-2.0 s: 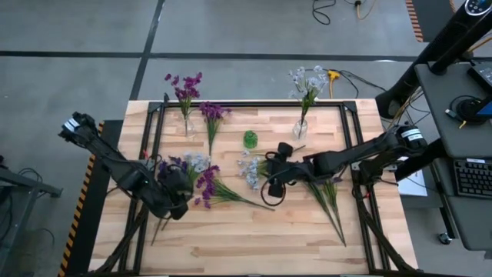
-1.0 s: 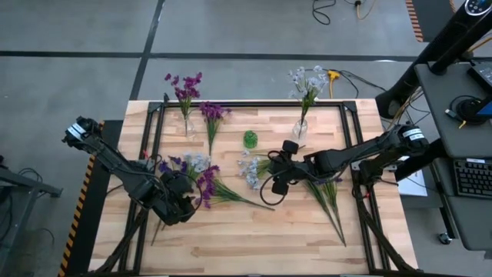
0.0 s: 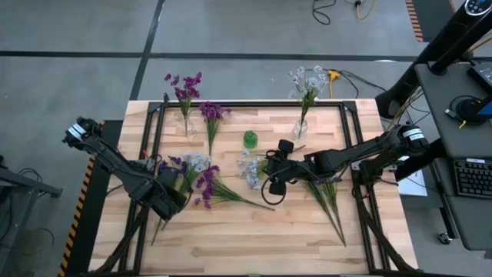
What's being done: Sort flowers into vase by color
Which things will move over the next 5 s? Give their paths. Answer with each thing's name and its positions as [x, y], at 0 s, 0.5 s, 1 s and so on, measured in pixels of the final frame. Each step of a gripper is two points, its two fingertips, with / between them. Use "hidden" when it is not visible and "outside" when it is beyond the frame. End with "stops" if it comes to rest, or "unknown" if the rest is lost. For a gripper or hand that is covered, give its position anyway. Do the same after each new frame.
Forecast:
robot's left gripper: [165, 190]/[172, 194] [161, 187]/[171, 192] [163, 190]/[172, 193] [160, 191]/[169, 195] [162, 193]/[169, 196] [164, 194]/[167, 195] [172, 193]/[174, 194] [167, 184]/[168, 186] [164, 187]/[166, 189] [163, 199]/[170, 204] [163, 203]/[170, 209]
robot's right gripper: [262, 169]/[264, 159] [261, 169]/[264, 159] [261, 169]/[264, 159] [261, 169]/[264, 159] [261, 169]/[264, 159] [261, 169]/[264, 159] [261, 169]/[264, 159] [261, 169]/[264, 159] [273, 166]/[276, 156] [282, 165]/[286, 155] [311, 172]/[317, 164]

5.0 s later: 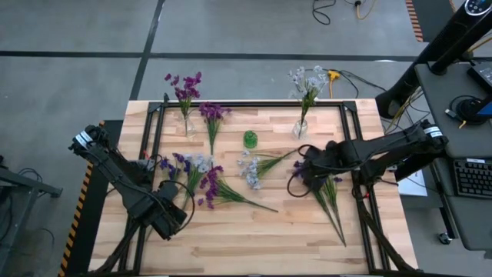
dark purple flower bunch: [170, 188] [170, 188] [170, 188] [170, 188] [171, 188] [173, 188] [171, 192] [171, 195] [172, 195] [172, 195] [188, 195]
robot's left gripper: [163, 203]/[170, 209] [163, 203]/[171, 208] [164, 209]/[172, 214] [155, 211]/[163, 214] [160, 213]/[163, 215] [158, 211]/[158, 211] [172, 200]/[172, 200] [171, 200]/[172, 200] [171, 220]/[178, 223] [168, 215]/[176, 219] [174, 217]/[174, 217]
robot's right gripper: [311, 172]/[317, 164] [296, 170]/[300, 161] [291, 170]/[295, 161] [289, 171]/[292, 162] [289, 171]/[292, 162] [289, 171]/[293, 162] [288, 171]/[292, 162] [288, 171]/[292, 162] [286, 172]/[289, 163] stops

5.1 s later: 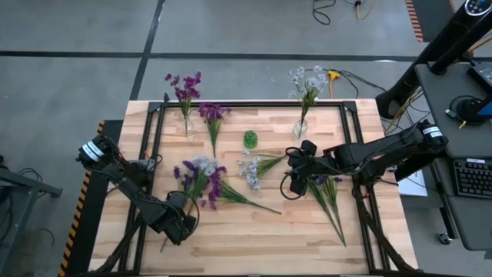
dark purple flower bunch: [191, 195] [191, 189] [191, 183] [201, 174] [220, 184] [243, 200] [242, 194] [233, 177] stops
robot's left gripper: [174, 217]/[174, 217] [165, 210]/[165, 210] [166, 203]/[166, 203] [192, 193]/[192, 193] [205, 185]/[205, 185] [234, 205]/[234, 205] [238, 192]/[238, 192] [234, 186]/[234, 186] [228, 183]/[228, 183] stops
robot's right gripper: [285, 173]/[288, 163] [285, 173]/[288, 164] [285, 173]/[287, 164] [283, 173]/[286, 163] [274, 173]/[276, 163] [269, 173]/[270, 163] [268, 180]/[268, 169] [253, 180]/[254, 169] [235, 188]/[237, 170] [224, 189]/[227, 170] [224, 186]/[226, 171]

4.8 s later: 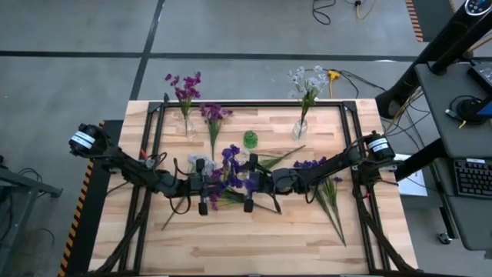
dark purple flower bunch: [229, 175] [229, 176] [229, 178] [232, 170] [243, 138] [250, 100] [248, 101] [246, 105] [244, 107] stops
robot's right gripper: [224, 189]/[227, 170] [224, 183]/[225, 177] [225, 181]/[225, 180] [229, 174]/[229, 174] [241, 140]/[241, 139] [248, 112]/[248, 111] [247, 114]/[247, 114] [245, 118]/[245, 118] [244, 119]/[246, 117] [244, 120]/[246, 116] [243, 123]/[247, 115]

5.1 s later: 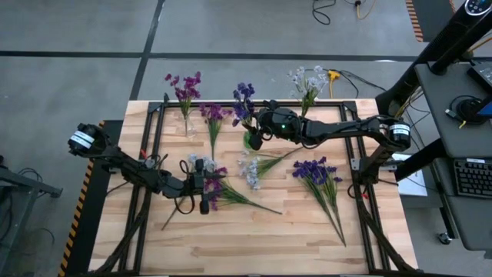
dark purple flower bunch: [246, 112] [240, 112] [226, 114] stops
robot's left gripper: [226, 177]/[228, 188] [226, 177]/[228, 189] [226, 177]/[227, 188] [215, 184]/[217, 194] [189, 192]/[193, 201] [184, 199]/[188, 209] [183, 199]/[189, 207] [181, 194]/[186, 201] [182, 193]/[182, 194] [183, 195]/[183, 195] [188, 193]/[188, 193]
robot's right gripper: [243, 123]/[248, 115] [244, 128]/[251, 116] [247, 132]/[254, 119] [268, 151]/[273, 138] [277, 174]/[280, 160] [299, 180]/[304, 167] [306, 183]/[311, 171] [297, 187]/[301, 175] [297, 188]/[300, 175] [296, 187]/[300, 174] [290, 188]/[292, 174]

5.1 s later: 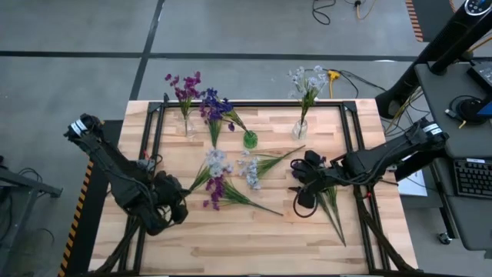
pale blue-white flower bunch: [201, 178] [224, 187] [243, 192] [247, 178] [250, 177] [252, 175] [254, 172] [282, 149] [301, 122] [320, 95] [314, 95]
robot's left gripper: [190, 192]/[190, 192] [210, 196]/[210, 196] [231, 193]/[231, 193] [238, 186]/[238, 186] [242, 182]/[242, 182] [242, 178]/[243, 178] [241, 174]/[243, 180] [233, 169]/[236, 181] [221, 162]/[224, 175] [215, 161]/[218, 173] [210, 162]/[213, 173]
robot's right gripper: [289, 187]/[291, 174] [265, 188]/[266, 173] [249, 193]/[250, 177] [244, 191]/[245, 175] [242, 184]/[243, 170] [242, 177]/[242, 174] [242, 176]/[242, 175] [269, 144]/[269, 143] [298, 106]/[298, 106] [308, 101]/[309, 100] [310, 97]/[310, 97]

